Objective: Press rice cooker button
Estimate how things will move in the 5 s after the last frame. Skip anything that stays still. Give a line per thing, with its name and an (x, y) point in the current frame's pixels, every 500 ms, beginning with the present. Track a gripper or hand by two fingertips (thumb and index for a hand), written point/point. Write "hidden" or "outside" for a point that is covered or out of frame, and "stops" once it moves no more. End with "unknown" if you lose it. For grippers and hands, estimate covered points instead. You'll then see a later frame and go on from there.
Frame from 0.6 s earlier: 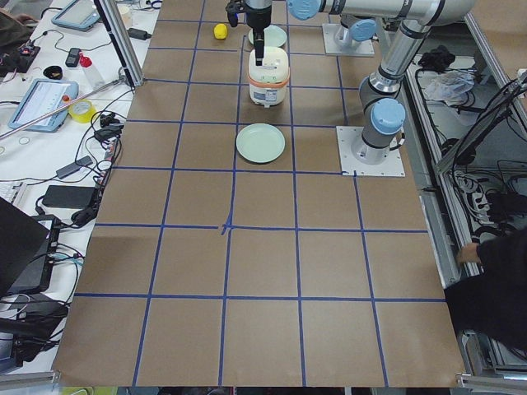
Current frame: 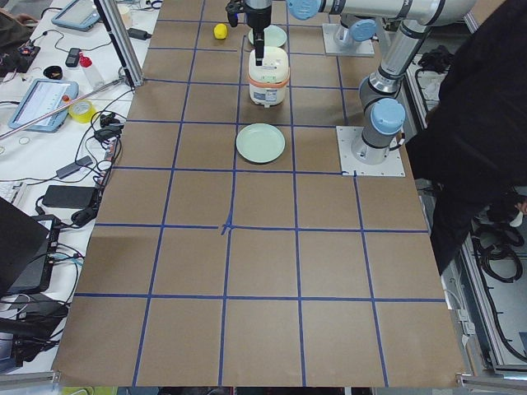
right gripper: (259, 39)/(259, 36) (259, 39)/(259, 36) (259, 39)/(259, 36) (259, 40)/(259, 37) (260, 42)/(260, 40) (260, 44)/(260, 42) (263, 46)/(263, 44) (265, 48)/(265, 46) (266, 49)/(266, 48) (264, 47)/(264, 45) (262, 44)/(262, 42)
human hand: (430, 113)/(427, 121) (463, 76)/(459, 87) (496, 38)/(492, 54) (512, 20)/(509, 37) outside outside outside outside outside outside outside

